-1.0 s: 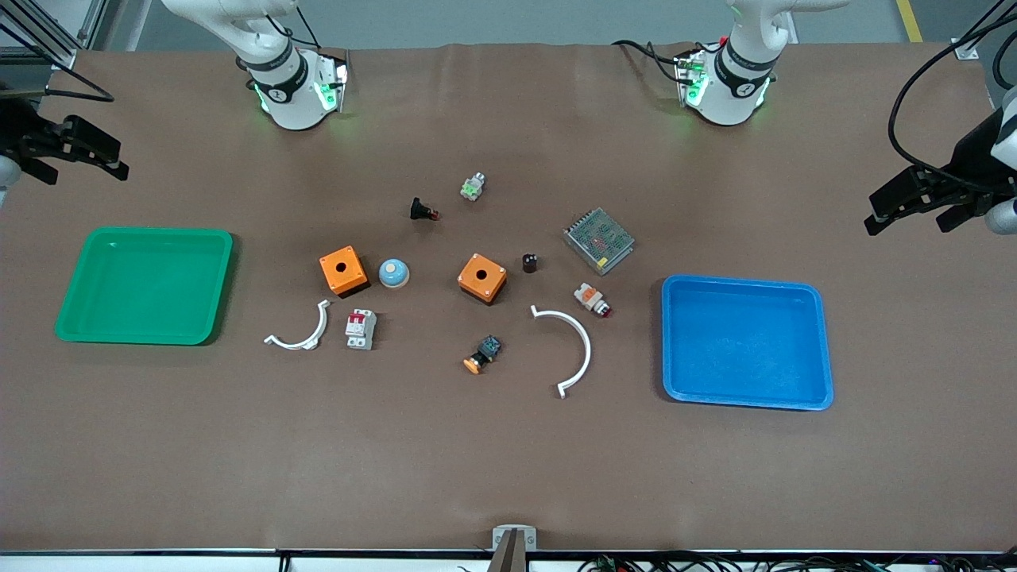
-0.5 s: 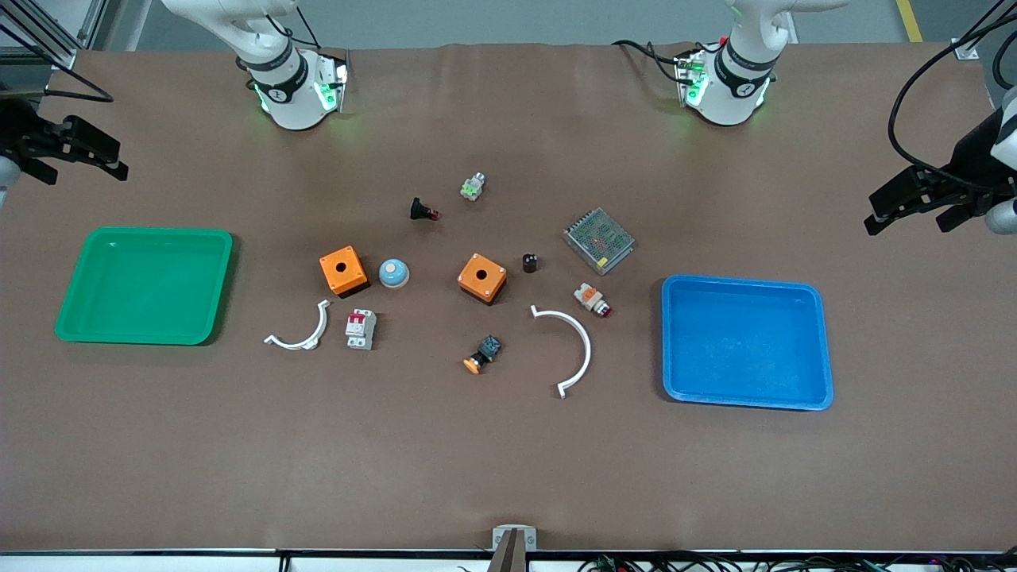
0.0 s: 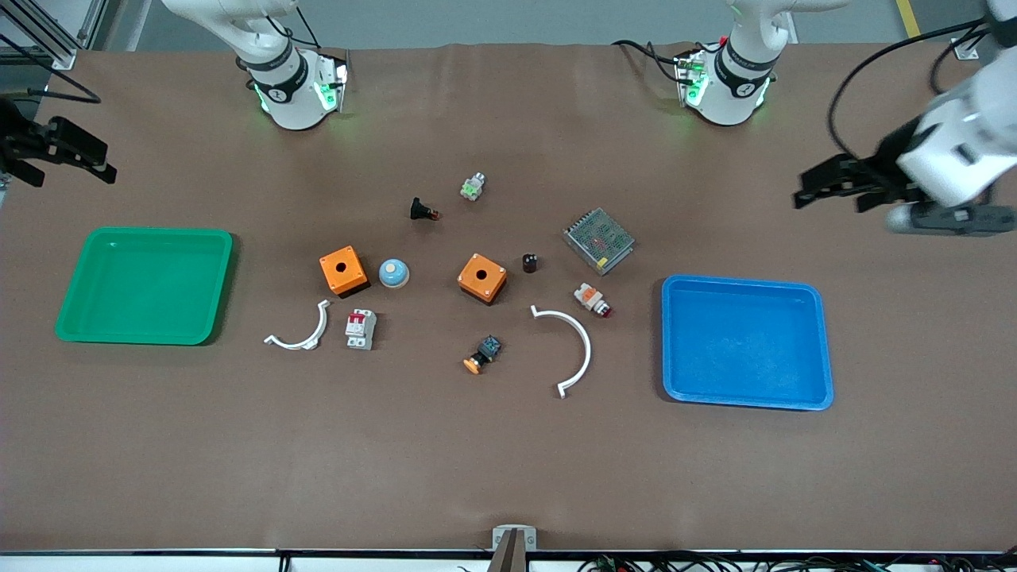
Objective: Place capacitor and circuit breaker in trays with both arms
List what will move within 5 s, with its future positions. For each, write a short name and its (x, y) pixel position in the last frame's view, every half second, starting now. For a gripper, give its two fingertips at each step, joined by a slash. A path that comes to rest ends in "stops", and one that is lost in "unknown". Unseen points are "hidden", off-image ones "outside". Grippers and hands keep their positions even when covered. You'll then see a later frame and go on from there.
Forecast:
white and red circuit breaker: (361, 329) (361, 329) (361, 329) (361, 329) (361, 329) (361, 329) (361, 329) (355, 331) (268, 332) (142, 311) (147, 294)
small black capacitor: (529, 262) (529, 262) (529, 262) hidden hidden hidden hidden hidden hidden hidden (698, 315)
robot's left gripper: (798, 205)/(856, 208) (622, 215)/(672, 212) (538, 247)/(580, 237) (514, 264)/(553, 251) (508, 264)/(547, 253) (516, 268)/(548, 259) (518, 269)/(543, 262) (521, 267)/(535, 263) (523, 270)/(537, 266) (567, 280)/(583, 275) (692, 314)/(709, 310)
robot's right gripper: (47, 181)/(114, 178) (121, 277)/(176, 274) (254, 308)/(304, 313) (346, 319)/(389, 322) (340, 326)/(383, 327) (336, 328)/(378, 328) (340, 328)/(378, 328) (348, 330)/(366, 330) (258, 330)/(277, 331) (128, 312)/(145, 311) (140, 292)/(156, 292)

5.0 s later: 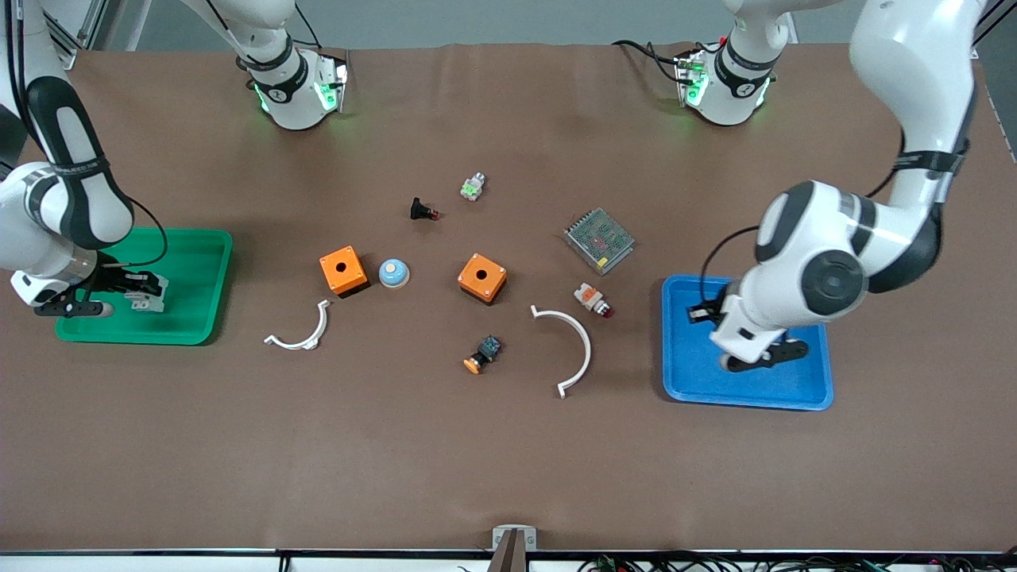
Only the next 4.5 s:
small black capacitor: (698, 315) (753, 331) (739, 346) stops
robot's left gripper: (700, 315)/(717, 312) (751, 332)/(767, 330) (737, 349)/(753, 347) (736, 355)/(751, 353) (755, 341)/(800, 336) (837, 277)/(890, 272) (873, 238)/(934, 232) (886, 230)/(950, 224) (890, 226)/(954, 219) (894, 222)/(960, 217)
robot's right gripper: (140, 292)/(157, 291) (133, 286)/(149, 286) (128, 284)/(153, 283) (94, 281)/(138, 275) (124, 292)/(178, 289) (123, 259)/(181, 257) (86, 223)/(149, 221) (63, 223)/(130, 221) (63, 215)/(130, 213) (59, 178)/(126, 177)

